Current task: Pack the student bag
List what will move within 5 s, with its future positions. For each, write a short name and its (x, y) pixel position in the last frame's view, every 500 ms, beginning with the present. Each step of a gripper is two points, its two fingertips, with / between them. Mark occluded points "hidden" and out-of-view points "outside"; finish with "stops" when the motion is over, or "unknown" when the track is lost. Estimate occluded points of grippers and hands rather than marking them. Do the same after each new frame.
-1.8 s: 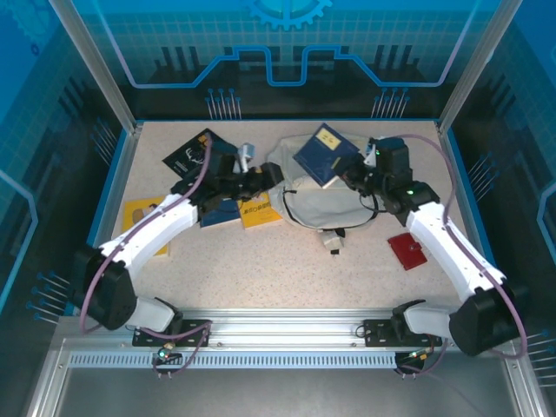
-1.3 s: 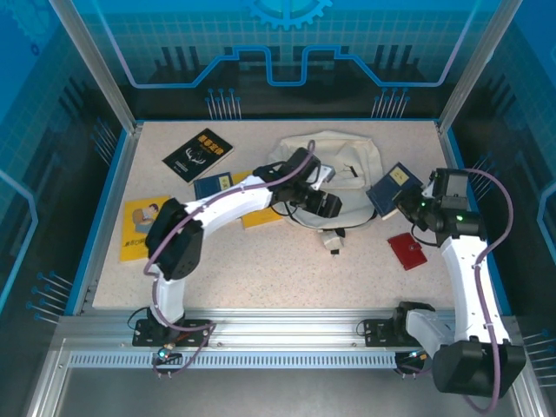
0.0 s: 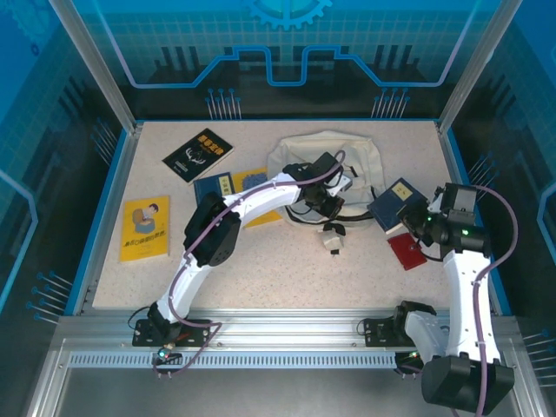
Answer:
cream backpack: (326, 180) (327, 183) (328, 186) (329, 189) stops
dark navy book with short yellow label: (397, 205) (380, 203) (363, 197) (346, 183) (336, 182) (334, 184) hidden hidden hidden hidden hidden
yellow book with blue-haired figure: (256, 197) (256, 197) (256, 197) (256, 197) (256, 197) (256, 197) (255, 198) (254, 199) (253, 200) (247, 226) (246, 230)
blue book with long yellow label: (216, 200) (216, 200) (216, 200) (216, 200) (216, 200) (216, 200) (216, 200) (215, 200) (214, 201) (206, 204) (205, 205)
robot's left gripper: (334, 212)/(335, 213) (333, 180)/(334, 180) (342, 162)/(343, 162) (344, 159)/(345, 159) (345, 157)/(346, 157) (342, 158)/(343, 158) (315, 172)/(334, 173) (265, 197)/(275, 194) (259, 210)/(270, 206) (245, 242)/(259, 234) (210, 240)/(229, 227)
robot's right gripper: (402, 214)/(403, 216) (402, 212)/(403, 214) (365, 205)/(366, 207) (347, 190)/(347, 192) (330, 180)/(333, 190) (338, 193)/(345, 211) (382, 209)/(395, 228) (341, 200)/(362, 210) (309, 203)/(331, 209) (289, 209)/(312, 212) (259, 227)/(280, 226)

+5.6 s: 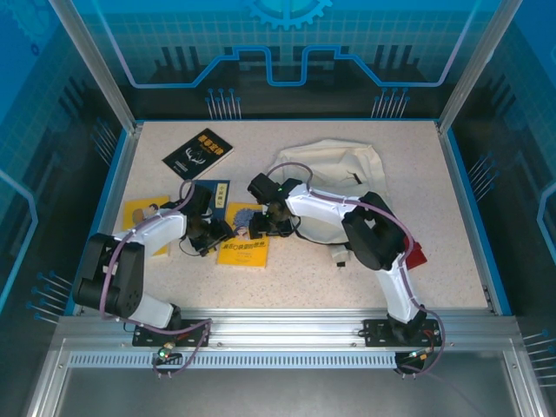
yellow book with blue-haired figure: (245, 235) (244, 235) (242, 234) (242, 233) (254, 220) (263, 213) (261, 214) (257, 215) (266, 183) (275, 155) (280, 148)
robot's left gripper: (215, 249)/(230, 240) (217, 252)/(229, 245) (218, 251)/(230, 245) (218, 250)/(230, 244) (219, 226)/(240, 209) (237, 221)/(252, 203) (252, 216)/(257, 209) (243, 210)/(245, 208) (245, 180)/(248, 178) (263, 153)/(265, 150) (269, 153)/(270, 150)
robot's right gripper: (257, 238)/(273, 237) (253, 239)/(268, 239) (253, 232)/(262, 233) (260, 232)/(260, 232) (269, 219)/(269, 219) (283, 208)/(283, 208) (287, 207)/(287, 207) (294, 205)/(315, 212) (303, 186)/(318, 203) (301, 169)/(305, 194) (302, 154)/(299, 175)

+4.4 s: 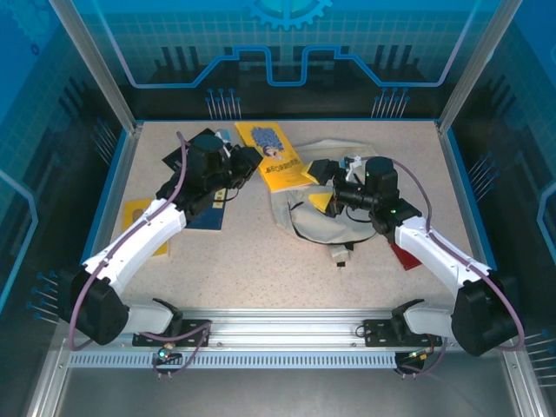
cream backpack: (327, 192) (327, 192) (327, 192) (327, 192) (327, 192) (327, 192) (305, 191) (300, 191) (295, 191) (290, 191) (297, 190)
yellow book with blue-haired figure: (274, 156) (279, 149) (302, 153) (331, 161) (359, 168) (380, 176) (381, 185) (381, 189) (381, 193) (381, 197) (387, 200)
robot's left gripper: (260, 159)/(262, 156) (269, 151)/(270, 147) (271, 154)/(271, 150) (267, 174)/(276, 158) (294, 183)/(308, 175) (315, 187)/(328, 179) (284, 185)/(297, 174) (266, 182)/(284, 175) (289, 211)/(307, 220) (287, 225)/(300, 234) (294, 224)/(295, 224)
robot's right gripper: (303, 172)/(309, 196) (300, 155)/(298, 178) (301, 155)/(300, 171) (318, 172)/(319, 175) (364, 174)/(367, 177) (385, 182)/(388, 185) (386, 190)/(388, 192) (388, 196)/(390, 198) (388, 200)/(390, 203) (388, 201)/(390, 204) (387, 206)/(389, 208)

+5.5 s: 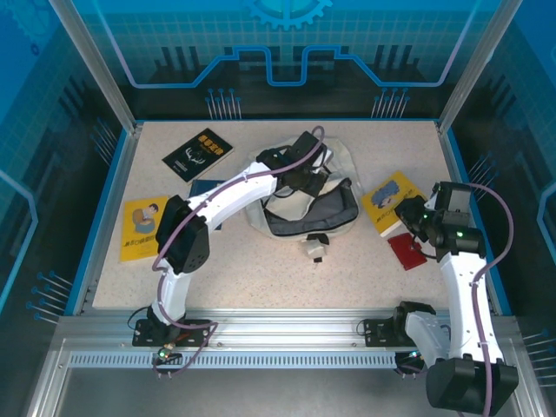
yellow book with blue-haired figure: (394, 203) (365, 202) (340, 199) (327, 192) (316, 185) (313, 183) hidden hidden hidden hidden hidden
robot's left gripper: (316, 184)/(317, 184) (322, 156)/(322, 156) (324, 157)/(324, 157) (323, 159)/(324, 159) (323, 159)/(324, 159) (322, 160)/(323, 160) (322, 162)/(323, 162) (320, 167)/(321, 167) (284, 171)/(304, 171) (209, 205)/(233, 190) (208, 217)/(231, 202)
robot's right gripper: (399, 208)/(401, 210) (378, 204)/(380, 207) (351, 201)/(353, 204) (328, 201)/(330, 203) (321, 189)/(322, 192) (314, 186)/(319, 197) (307, 191)/(309, 195) (321, 199)/(327, 210) (362, 206)/(380, 224) (341, 200)/(368, 214) (322, 204)/(349, 215)

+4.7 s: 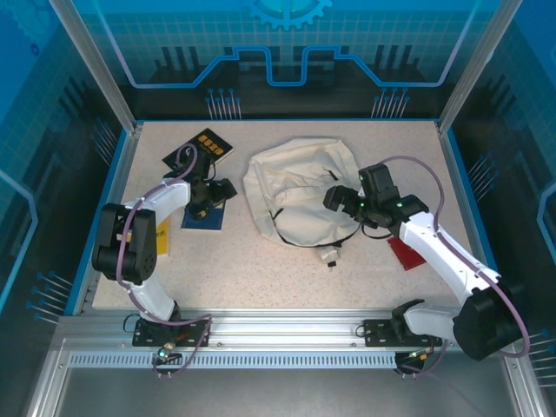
blue book with long yellow label: (205, 205) (208, 210) (226, 239) (226, 239) (226, 239) (228, 239) (231, 239) (231, 239) (239, 242) (239, 239) (231, 226)
robot's left gripper: (206, 211)/(230, 196) (210, 222)/(233, 206) (227, 252)/(249, 232) (191, 227)/(212, 205) (189, 241)/(210, 220) (195, 244)/(214, 225) (203, 242)/(218, 227) (209, 250)/(223, 237) (222, 248)/(234, 236) (229, 240)/(238, 231) (224, 227)/(226, 226)
robot's right gripper: (330, 200)/(357, 212) (321, 202)/(348, 213) (295, 199)/(323, 206) (239, 224)/(260, 221) (237, 233)/(251, 230) (242, 236)/(255, 231) (245, 235)/(256, 231) (245, 235)/(255, 232) (246, 233)/(256, 232) (246, 232)/(256, 232) (251, 217)/(272, 217)

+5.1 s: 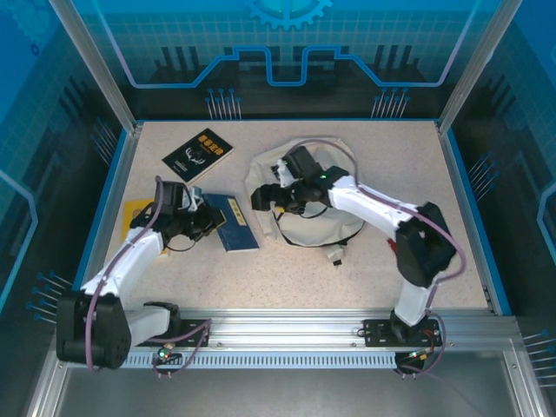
blue book with long yellow label: (229, 222) (239, 176) (247, 155) (256, 153) (282, 161) (336, 171) (390, 182) (400, 185) (400, 187) (377, 193) (355, 200)
robot's left gripper: (223, 222)/(225, 220) (230, 177)/(231, 175) (240, 157)/(240, 154) (244, 158)/(244, 155) (249, 176)/(256, 161) (293, 202)/(313, 200) (331, 225)/(348, 229) (328, 227)/(337, 229) (332, 224)/(332, 224) (321, 174)/(322, 174) (327, 164)/(328, 164)
robot's right gripper: (254, 207)/(277, 210) (271, 190)/(287, 204) (264, 168)/(271, 188) (266, 169)/(269, 178) (299, 170)/(300, 170) (370, 180)/(371, 181) (402, 193)/(403, 195) (400, 197)/(401, 198) (401, 199)/(403, 200) (400, 204)/(401, 205) (370, 214)/(371, 215)

